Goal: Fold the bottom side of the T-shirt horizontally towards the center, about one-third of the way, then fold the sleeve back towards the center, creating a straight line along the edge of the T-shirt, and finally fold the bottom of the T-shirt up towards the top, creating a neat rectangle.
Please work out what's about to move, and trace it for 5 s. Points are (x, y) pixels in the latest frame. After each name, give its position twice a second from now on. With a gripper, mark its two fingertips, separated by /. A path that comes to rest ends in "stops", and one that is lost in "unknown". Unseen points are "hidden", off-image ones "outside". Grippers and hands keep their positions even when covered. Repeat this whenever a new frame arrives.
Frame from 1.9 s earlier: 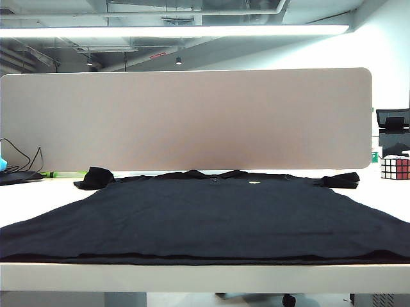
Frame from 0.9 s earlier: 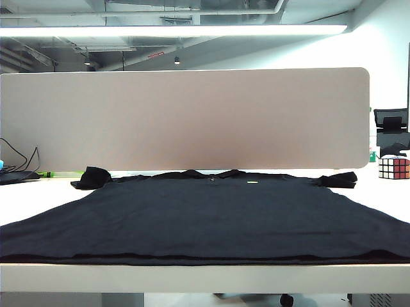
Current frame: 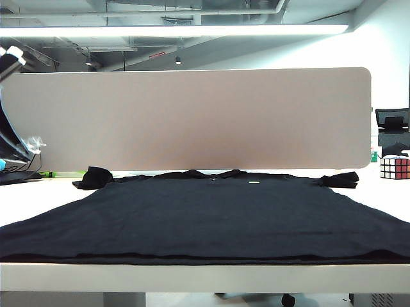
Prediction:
robot's left gripper: (27, 164)/(29, 162) outside outside outside outside outside/(8, 220) outside/(9, 223) outside/(17, 224) (20, 247)/(45, 229) (14, 250)/(35, 237) outside

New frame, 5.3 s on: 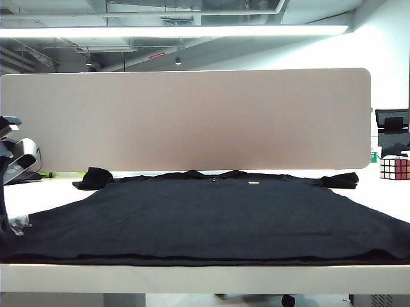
black T-shirt: (209, 219) (208, 214) (207, 208) (205, 181) (203, 171) (203, 181) (204, 186) (207, 192) stops
robot's left gripper: outside outside outside outside (36, 130)/(39, 129) (73, 148)/(75, 147) (89, 161)/(91, 161) (90, 163)/(100, 160) (45, 170)/(65, 160) (34, 173)/(58, 161) (44, 179)/(68, 164)
robot's right gripper: outside outside outside outside (389, 122)/(390, 123) (332, 139)/(332, 139) (328, 158)/(329, 158) (317, 153)/(337, 161) (363, 146)/(383, 155) (359, 167)/(380, 179) (358, 165)/(377, 177)

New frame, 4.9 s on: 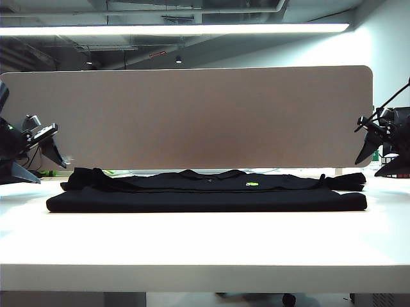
black T-shirt: (207, 192) (207, 192) (207, 192) (207, 192) (207, 192) (207, 192) (207, 191) (203, 192) (179, 194) stops
robot's left gripper: (41, 181)/(65, 166) (46, 182)/(69, 168) (61, 187)/(83, 171) (66, 187)/(87, 171) (76, 187)/(91, 174) (82, 178)/(84, 177) (115, 167)/(117, 167) (163, 181)/(164, 182) (127, 192)/(130, 193) (83, 142)/(93, 142) (14, 163)/(26, 154)
robot's right gripper: (358, 163)/(377, 175) (356, 170)/(375, 182) (350, 176)/(369, 188) (338, 176)/(356, 188) (337, 177)/(356, 189) (347, 187)/(349, 188) (321, 168)/(322, 168) (260, 179)/(260, 179) (254, 182)/(269, 188) (252, 131)/(268, 143) (267, 80)/(283, 98)

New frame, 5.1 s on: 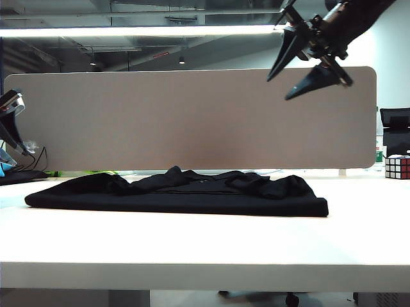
robot's left gripper: (15, 164)/(27, 155) (12, 176)/(25, 166) (11, 192)/(22, 184) (11, 194)/(27, 181) (20, 195)/(35, 183) (26, 199)/(42, 190) (24, 205)/(41, 195) (29, 205)/(45, 195) (41, 205)/(57, 195) (50, 208)/(61, 200) (55, 208)/(57, 206)
robot's right gripper: (270, 81)/(287, 99) (290, 125)/(313, 147) (300, 156)/(324, 180) (302, 163)/(326, 191) (319, 182)/(347, 207) (315, 195)/(345, 221) (298, 193)/(325, 219) (296, 191)/(321, 217) (297, 193)/(320, 217) (310, 206)/(317, 212) (311, 205)/(312, 205)

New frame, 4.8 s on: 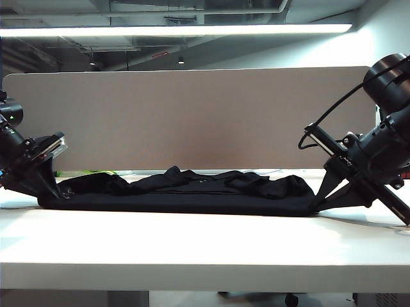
black T-shirt: (181, 194) (172, 189) (179, 155) (186, 132) (187, 150) (188, 166) (189, 173) (186, 191) stops
robot's left gripper: (55, 207)/(58, 206) (31, 192)/(33, 190) (8, 155)/(11, 154) outside (47, 115)/(49, 114) (68, 123)/(70, 123) (78, 128)/(80, 128) (55, 133)/(71, 130) (50, 110)/(51, 109) (27, 98)/(29, 97) outside
robot's right gripper: (313, 208)/(314, 209) (309, 181)/(310, 182) (332, 93)/(332, 94) (353, 62)/(354, 63) (308, 94)/(308, 95) (307, 121)/(308, 121) (310, 133)/(310, 134) (300, 124)/(323, 143) (323, 84)/(323, 85) (354, 84)/(355, 84) (407, 106)/(408, 106)

